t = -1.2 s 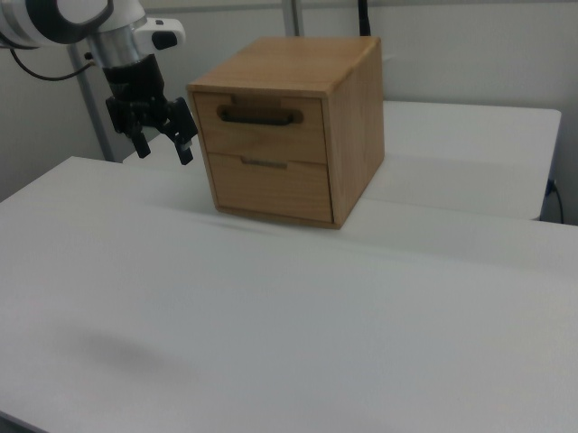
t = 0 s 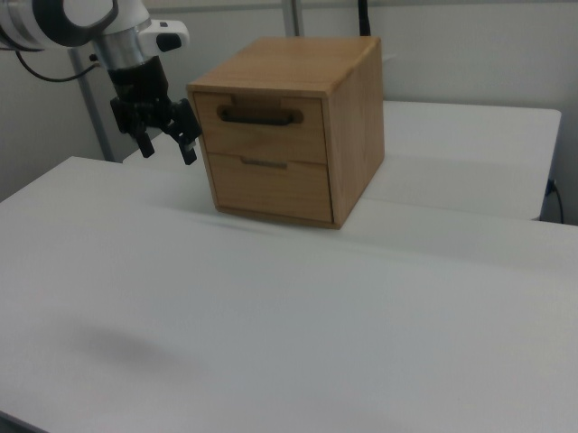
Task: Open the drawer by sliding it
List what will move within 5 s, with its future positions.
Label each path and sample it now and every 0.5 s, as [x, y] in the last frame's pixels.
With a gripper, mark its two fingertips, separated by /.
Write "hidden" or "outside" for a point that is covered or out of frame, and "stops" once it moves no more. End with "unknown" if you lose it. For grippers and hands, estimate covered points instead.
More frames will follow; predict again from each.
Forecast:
wooden drawer with black handle: [261, 127] [261, 127] [261, 127] [261, 127] [261, 127] [257, 132] [251, 139] [241, 149] [227, 162] [219, 169] [219, 169]
gripper: [192, 161]/[154, 155] [205, 134]/[195, 103] [243, 125]/[245, 92] [262, 119]/[263, 104] [260, 128]/[261, 113] [259, 127]/[259, 119] [253, 131]/[253, 123] [217, 165]/[218, 159] [197, 187]/[197, 181] [193, 179]/[188, 158] [176, 155]/[161, 128]

